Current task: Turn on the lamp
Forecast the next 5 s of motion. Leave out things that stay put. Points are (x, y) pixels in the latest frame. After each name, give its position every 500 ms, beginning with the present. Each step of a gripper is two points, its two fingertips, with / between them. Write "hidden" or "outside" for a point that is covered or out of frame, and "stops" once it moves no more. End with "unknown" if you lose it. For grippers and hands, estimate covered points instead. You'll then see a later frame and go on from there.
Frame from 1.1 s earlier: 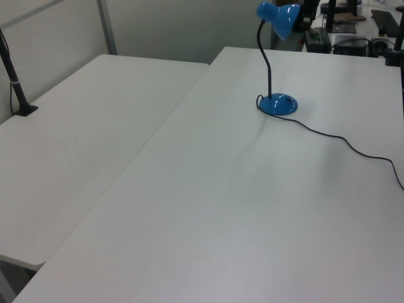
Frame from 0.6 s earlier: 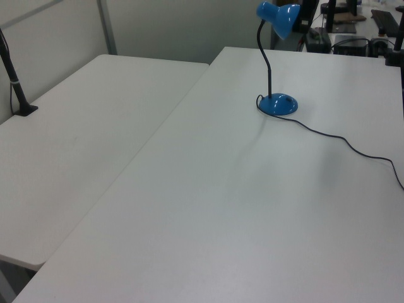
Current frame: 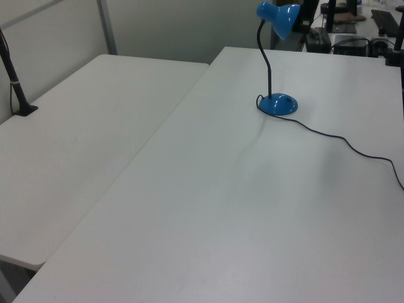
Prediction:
gripper: (310, 23)/(305, 34) (320, 23)/(323, 34) (323, 49)/(330, 58) (319, 75)/(319, 76) (303, 92)/(303, 92) (293, 96)/(293, 96) (290, 95)/(289, 96) (287, 96)/(287, 96) (287, 97)/(287, 97) (286, 97)/(286, 97) (288, 93)/(288, 93)

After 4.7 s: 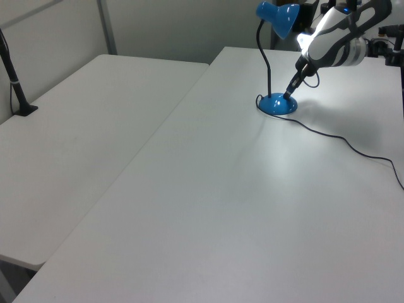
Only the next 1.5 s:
gripper: (286, 97)/(286, 97) (295, 92)/(295, 92) (328, 75)/(328, 76) (322, 37)/(321, 40)

